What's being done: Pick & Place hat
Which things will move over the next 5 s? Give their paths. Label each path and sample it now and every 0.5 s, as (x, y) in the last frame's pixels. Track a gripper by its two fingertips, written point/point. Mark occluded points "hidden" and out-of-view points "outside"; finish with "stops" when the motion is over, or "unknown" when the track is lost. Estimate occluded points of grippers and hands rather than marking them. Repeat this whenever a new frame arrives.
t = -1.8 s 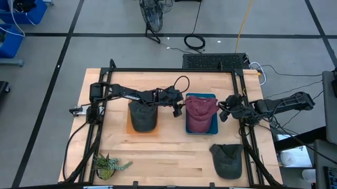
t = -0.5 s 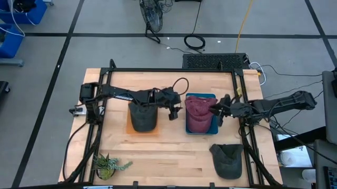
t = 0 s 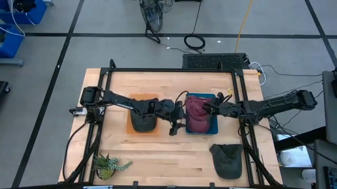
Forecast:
robot's left gripper: (190, 119)/(189, 126) (194, 122)/(194, 129) (195, 120)/(194, 127) (184, 105)/(184, 112) (168, 104)/(169, 110) (165, 113)/(165, 120) stops
robot's right gripper: (201, 106)/(202, 104) (202, 100)/(203, 98) (203, 99)/(204, 96) (205, 116)/(205, 113) (213, 140)/(212, 136) (230, 160)/(230, 155) (231, 169)/(231, 165) (232, 169)/(232, 165) (232, 170)/(232, 165) (232, 167)/(232, 162) (230, 165)/(229, 160)

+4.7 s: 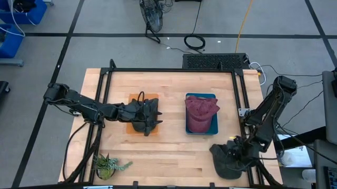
dark gray baseball cap: (227, 161) (227, 161) (227, 162) (224, 163) (206, 161) (185, 154) (172, 152) (169, 154) stops
robot's left gripper: (163, 114)/(164, 121) (163, 114)/(163, 121) (162, 114)/(163, 121) (162, 115)/(163, 122) (162, 115)/(163, 122) (162, 116)/(163, 123) (160, 121)/(159, 128) (159, 124)/(158, 131) (163, 135)/(162, 142) (166, 154)/(164, 162) (169, 151)/(169, 157)
robot's right gripper: (232, 163)/(232, 158) (231, 164)/(231, 160) (230, 165)/(230, 160) (230, 167)/(230, 165) (211, 163)/(211, 163) (186, 155)/(186, 155) (175, 155)/(175, 154) (172, 155)/(171, 149) (182, 134)/(181, 128) (195, 121)/(195, 117) (198, 122)/(199, 119)

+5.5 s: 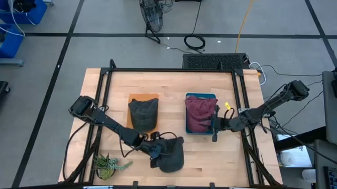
dark gray baseball cap: (169, 154) (169, 154) (172, 155) (172, 155) (155, 140) (141, 123) (142, 118) (144, 116) (145, 115) (146, 114) (147, 113)
robot's left gripper: (165, 150)/(166, 156) (166, 152)/(166, 159) (167, 151)/(167, 158) (167, 154)/(167, 155) (153, 144)/(153, 144) (138, 124)/(138, 124) (142, 120)/(142, 120) (144, 116)/(143, 116) (144, 116)/(144, 117) (144, 114)/(144, 115) (146, 109)/(144, 116)

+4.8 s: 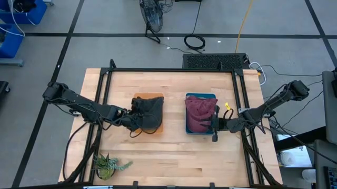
robot's left gripper: (145, 109)/(144, 114) (147, 110)/(146, 118) (134, 105)/(134, 110) (135, 106)/(136, 108) (138, 107)/(138, 108) (140, 105)/(140, 105) (142, 104)/(142, 105) (141, 106)/(141, 107) (139, 109)/(139, 110) (141, 100)/(141, 100) (140, 104)/(140, 104)
robot's right gripper: (199, 123)/(200, 121) (193, 120)/(193, 117) (166, 112)/(166, 109) (155, 106)/(156, 104) (157, 104)/(158, 101) (156, 104)/(156, 102) (155, 106)/(156, 104) stops

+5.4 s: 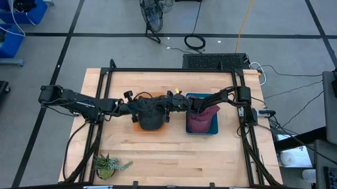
robot's left gripper: (140, 105)/(140, 105) (140, 104)/(140, 104) (142, 102)/(142, 104) (142, 100)/(142, 101) (143, 101)/(143, 101) (144, 101)/(144, 103) (143, 101)/(143, 102) (140, 99)/(141, 100) (131, 99)/(132, 100) (132, 102)/(132, 104) (127, 101)/(127, 103)
robot's right gripper: (155, 108)/(155, 106) (155, 105)/(155, 103) (160, 105)/(161, 103) (161, 104)/(161, 102) (161, 104)/(161, 102) (160, 103)/(161, 101) (160, 97)/(160, 95) (162, 99)/(162, 97) (184, 98)/(185, 97) (204, 100)/(204, 98) (208, 100)/(209, 98)

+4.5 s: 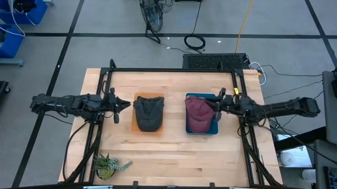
robot's left gripper: (132, 102)/(132, 104) (127, 101)/(127, 103) (124, 101)/(125, 102) (129, 103)/(129, 105) (130, 106)/(130, 107) stops
robot's right gripper: (204, 100)/(204, 98) (208, 100)/(209, 98) (207, 101)/(208, 99) (207, 101)/(208, 99) (207, 102)/(207, 100) (206, 110)/(206, 108) (206, 109)/(206, 107) (208, 110)/(208, 108) (211, 109)/(211, 107) stops

